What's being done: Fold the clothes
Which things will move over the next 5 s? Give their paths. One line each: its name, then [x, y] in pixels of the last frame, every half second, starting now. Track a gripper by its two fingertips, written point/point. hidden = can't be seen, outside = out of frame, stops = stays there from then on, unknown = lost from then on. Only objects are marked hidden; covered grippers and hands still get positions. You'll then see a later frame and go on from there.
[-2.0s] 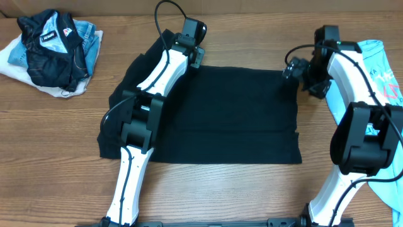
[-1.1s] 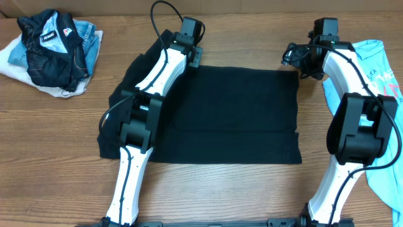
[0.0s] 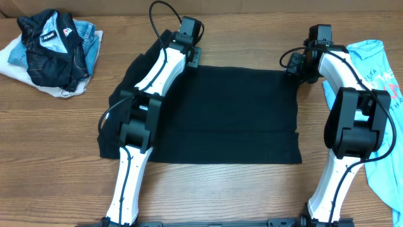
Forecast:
black t-shirt: [200, 112] [200, 112] [200, 112] [200, 113] [200, 117] [199, 119] [198, 124] [197, 128] stops
robot's left gripper: [183, 55]/[183, 55] [183, 55]/[183, 55] [181, 57]/[181, 57] [173, 55]/[173, 55] [158, 71]/[158, 71] [150, 78]/[150, 78] [148, 94]/[148, 94] [144, 117]/[145, 117] [133, 120]/[150, 122] [131, 108]/[162, 110] [141, 94]/[165, 94]
robot's right gripper: [288, 72]/[299, 76] [294, 75]/[294, 75] [294, 76]/[294, 76] [297, 81]/[297, 81] [299, 85]/[299, 85] [300, 88]/[300, 88] [301, 100]/[301, 101] [303, 110]/[303, 110] [299, 118]/[309, 124] [296, 113]/[312, 123] [295, 109]/[311, 119]

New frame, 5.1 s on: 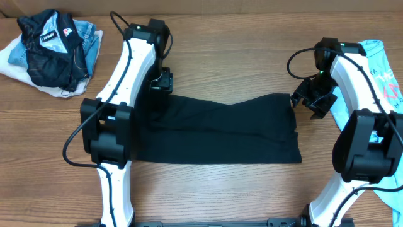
robot's left gripper: [142, 92]/[164, 93] [158, 88]/[177, 93] [154, 89]/[170, 95] [150, 94]/[163, 101] [150, 97]/[156, 100] [148, 102]/[149, 102] [145, 105]/[147, 105] [139, 98]/[142, 98] [137, 119]/[139, 119] [114, 125]/[128, 124] [128, 116]/[143, 115]
robot's right gripper: [295, 108]/[311, 119] [295, 108]/[311, 118] [295, 108]/[311, 118] [295, 108]/[311, 118] [295, 108]/[311, 117] [295, 108]/[311, 117] [295, 110]/[312, 120] [296, 113]/[312, 122] [296, 115]/[312, 124] [295, 114]/[311, 123] [290, 113]/[295, 116]

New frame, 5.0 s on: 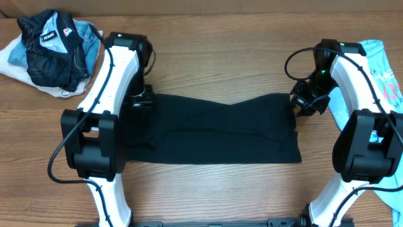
black t-shirt: [197, 129] [197, 129] [196, 129] [192, 130] [190, 130] [188, 130] [187, 131] [187, 132] stops
robot's left gripper: [128, 116]/[143, 115] [157, 127]/[157, 127] [147, 139]/[148, 139] [140, 141]/[142, 140] [136, 141]/[139, 140] [135, 141]/[139, 140] [135, 141]/[138, 140] [133, 141]/[136, 140] [123, 145]/[125, 144] [109, 128]/[114, 126] [99, 120]/[130, 108]
robot's right gripper: [290, 113]/[295, 116] [264, 117]/[265, 117] [267, 133]/[268, 134] [284, 132]/[284, 132] [293, 132]/[293, 132] [274, 118]/[275, 118] [263, 136]/[265, 136] [274, 137]/[274, 137] [279, 139]/[279, 139] [295, 114]/[302, 117] [311, 114]/[327, 123]

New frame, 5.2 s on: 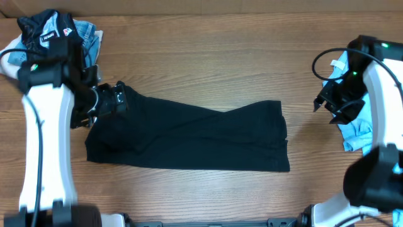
black t-shirt: [186, 134] [186, 134] [186, 134] [186, 134] [186, 134] [187, 134] [194, 134] [207, 133] [203, 133] [187, 134] [176, 134]
robot's left gripper: [93, 122]/[126, 109] [77, 144]/[117, 133] [80, 149]/[119, 138] stops
robot's right gripper: [315, 112]/[331, 123] [317, 114]/[336, 127] [290, 127]/[308, 139] [272, 135]/[293, 148] [270, 138]/[281, 146] [272, 145]/[273, 145] [286, 140]/[286, 140] [300, 133]/[301, 133] [265, 135]/[266, 136] [240, 137]/[241, 137] [239, 135]/[240, 135]

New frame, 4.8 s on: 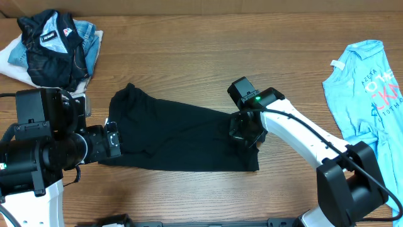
robot's right gripper: [239, 140]/[240, 140] [232, 132]/[232, 132] [215, 138]/[218, 138] [202, 136]/[223, 137] [209, 126]/[219, 125] [208, 129]/[209, 129] [217, 121]/[219, 121] [209, 121]/[212, 123] [220, 115]/[221, 116] [216, 135]/[220, 138] [221, 155]/[224, 158]

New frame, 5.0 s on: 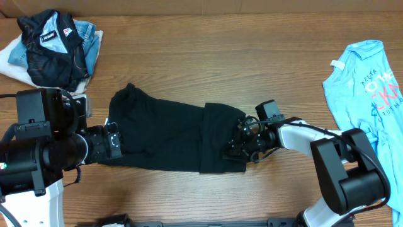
black t-shirt: [172, 134] [172, 134] [172, 134] [172, 134] [171, 133] [180, 133] [196, 132] [213, 130] [210, 131] [202, 131] [195, 131]
robot's right gripper: [221, 155]/[224, 158] [232, 117]/[245, 129] [251, 125]/[268, 134] [238, 137]/[255, 143] [229, 139]/[242, 141] [233, 139]/[234, 139] [263, 139]/[263, 139] [277, 124]/[278, 124] [273, 123]/[273, 123] [245, 116]/[245, 116] [208, 126]/[219, 125]

